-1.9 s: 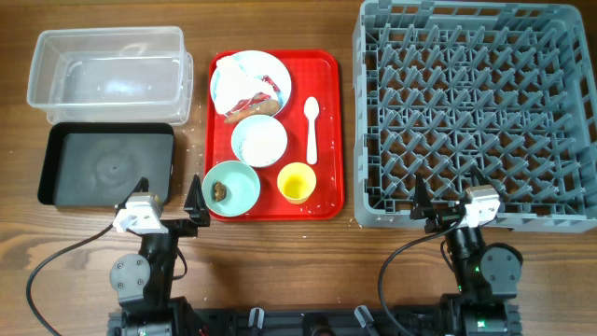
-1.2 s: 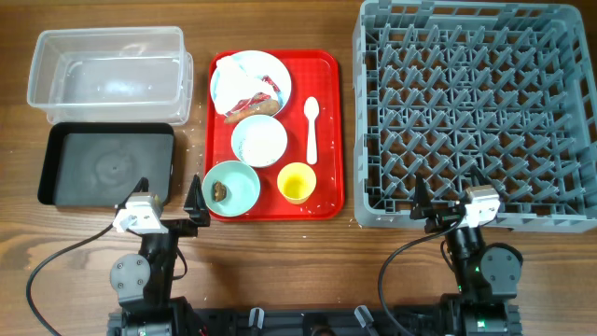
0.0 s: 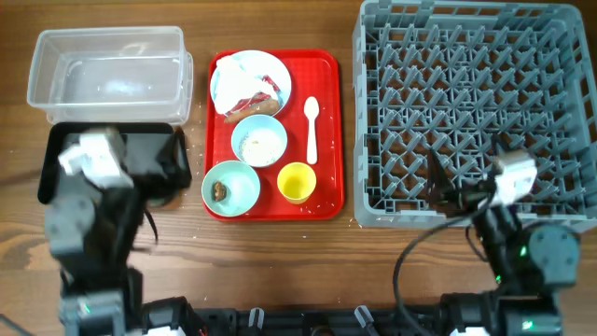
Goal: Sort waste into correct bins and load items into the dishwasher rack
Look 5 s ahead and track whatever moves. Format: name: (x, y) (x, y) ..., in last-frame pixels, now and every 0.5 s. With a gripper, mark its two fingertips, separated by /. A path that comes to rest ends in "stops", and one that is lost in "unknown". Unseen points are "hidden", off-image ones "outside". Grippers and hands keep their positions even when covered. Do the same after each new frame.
white crumpled napkin: (240, 86) (240, 86) (240, 90) (181, 82) (127, 75) stops
red wrapper: (255, 96) (255, 96) (249, 98) (193, 91) (140, 85) (142, 86) (142, 86) hidden hidden (142, 86) (142, 86)
carrot: (253, 112) (253, 112) (253, 112) (253, 112) (253, 112) (253, 112) (254, 99) hidden hidden (118, 174) (116, 174)
robot's left gripper: (125, 130)/(179, 127) (227, 46)/(270, 57) (230, 84)/(261, 88) (234, 42)/(234, 42) (91, 59)/(127, 34) (222, 60)/(260, 82) (244, 92)/(263, 106) (243, 73)/(245, 73) (110, 153)/(111, 151) (107, 171)/(129, 132) (239, 163)/(269, 169)
robot's right gripper: (430, 147)/(489, 132) (394, 115)/(435, 104) (390, 121)/(429, 113) (390, 121)/(430, 113) (390, 123)/(429, 115) stops

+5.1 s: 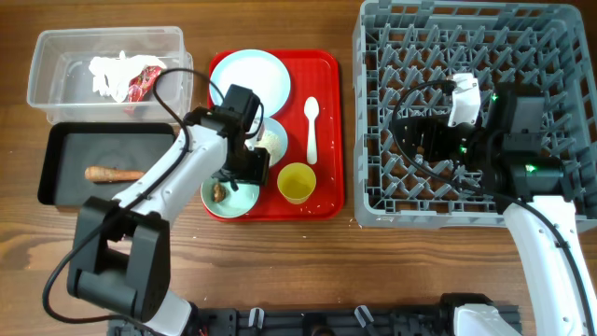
green bowl: (230, 189) (217, 188) (154, 160) (133, 146) (130, 137) (194, 161) (232, 185) (236, 189) stops
brown food scrap: (219, 191) (207, 191) (153, 167) hidden (144, 164) hidden (140, 165) stops
light blue bowl: (259, 143) (258, 143) (258, 143) (258, 143) (258, 143) (258, 143) (264, 140) (265, 139) (264, 140) (238, 139) (184, 138)
robot's left gripper: (240, 178)/(264, 180) (253, 192)/(253, 192) (180, 145)/(180, 145) (134, 129)/(134, 129) (116, 120)/(116, 120) (218, 148)/(218, 148) (245, 188)/(270, 189) (262, 122)/(290, 136) (277, 144)/(287, 150) (282, 143)/(282, 143) (180, 130)/(181, 130)

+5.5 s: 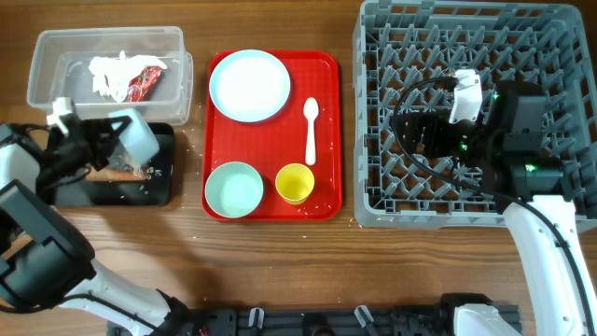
light blue bowl: (134, 136) (122, 134) (208, 122) (250, 141) stops
yellow cup: (295, 184) (295, 184) (295, 184) (295, 184) (295, 183) (298, 173) (304, 123) (310, 104) (351, 90) (394, 103) (392, 155)
robot's left gripper: (130, 119)/(130, 119) (109, 117)/(109, 117) (237, 108)/(237, 108) (270, 148)/(273, 148) (269, 140)/(292, 143) (285, 174)/(285, 174) (295, 112)/(295, 112) (307, 115)/(307, 115) (307, 117)/(307, 113) (283, 120)/(292, 116) (251, 118)/(264, 115)
robot's right gripper: (391, 120)/(431, 115) (391, 120)/(431, 115) (392, 118)/(432, 113) (388, 122)/(427, 120) (388, 123)/(426, 122) (388, 124)/(426, 122) (354, 121)/(375, 101) (321, 118)/(329, 92) (322, 114)/(328, 95) (399, 105)/(422, 108) (392, 170)/(419, 174)

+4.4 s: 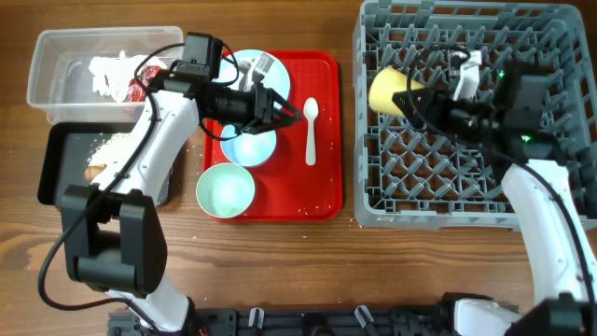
green bowl: (226, 190) (226, 190) (226, 190) (226, 190) (225, 191) (225, 191) (226, 190) (226, 190) (226, 190) (226, 190) (286, 138)
light blue bowl: (248, 142) (248, 142) (248, 142) (248, 142) (249, 142) hidden (437, 4) (407, 24) (385, 61) stops
yellow cup: (395, 92) (393, 144) (392, 175) stops
robot's left gripper: (294, 120)/(301, 116) (252, 118)/(266, 115) (250, 118)/(264, 115) (147, 104)/(187, 87) (143, 110)/(186, 91) stops
robot's right gripper: (396, 98)/(414, 98) (394, 168)/(422, 171) (384, 164)/(420, 168) (284, 107)/(311, 107) (267, 144)/(275, 145) (325, 75)/(326, 75) outside (417, 24)/(418, 23) (363, 48)/(392, 28) (250, 164)/(279, 157) (255, 193)/(257, 193)

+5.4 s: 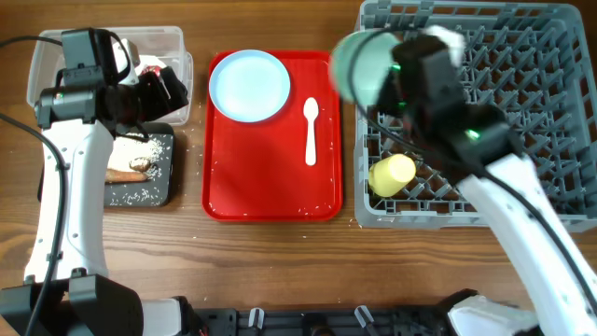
green bowl: (367, 68) (428, 74) (419, 87) (395, 117) (387, 126) stops
light blue plate: (250, 86) (250, 86) (250, 86) (250, 86) (250, 86) (250, 86) (250, 90) (262, 92) (338, 41) (454, 42) (438, 63)
robot's right gripper: (406, 80)/(407, 80) (455, 68)/(455, 68) (430, 84)/(430, 84) (372, 112)/(393, 94) (256, 116)/(293, 88) (248, 106)/(283, 106) (278, 102)/(287, 105) (289, 117)/(289, 117) (410, 15)/(411, 15) (508, 16)/(509, 15) (448, 47)/(496, 29)

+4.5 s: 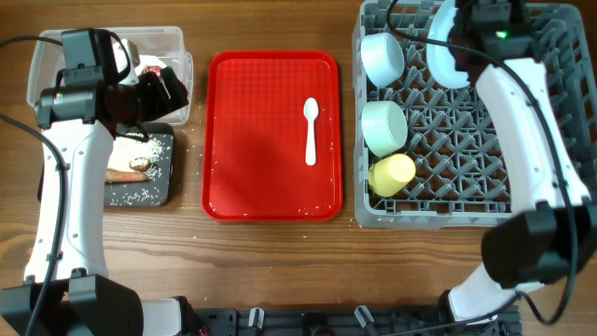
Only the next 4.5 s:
light blue plate: (454, 42) (438, 63) stops
white plastic spoon: (312, 130) (312, 130) (312, 129) (313, 127) (317, 129) (406, 125) (446, 132) (451, 153) (453, 164) (453, 164)
robot's right gripper: (508, 16)/(509, 15) (448, 47)/(496, 29) (293, 74)/(327, 66) (303, 127)/(315, 125) (316, 124)/(317, 124) (466, 92)/(467, 92) (453, 130)/(454, 131) (462, 118)/(480, 155) (465, 160)/(532, 155) (423, 168)/(479, 157)

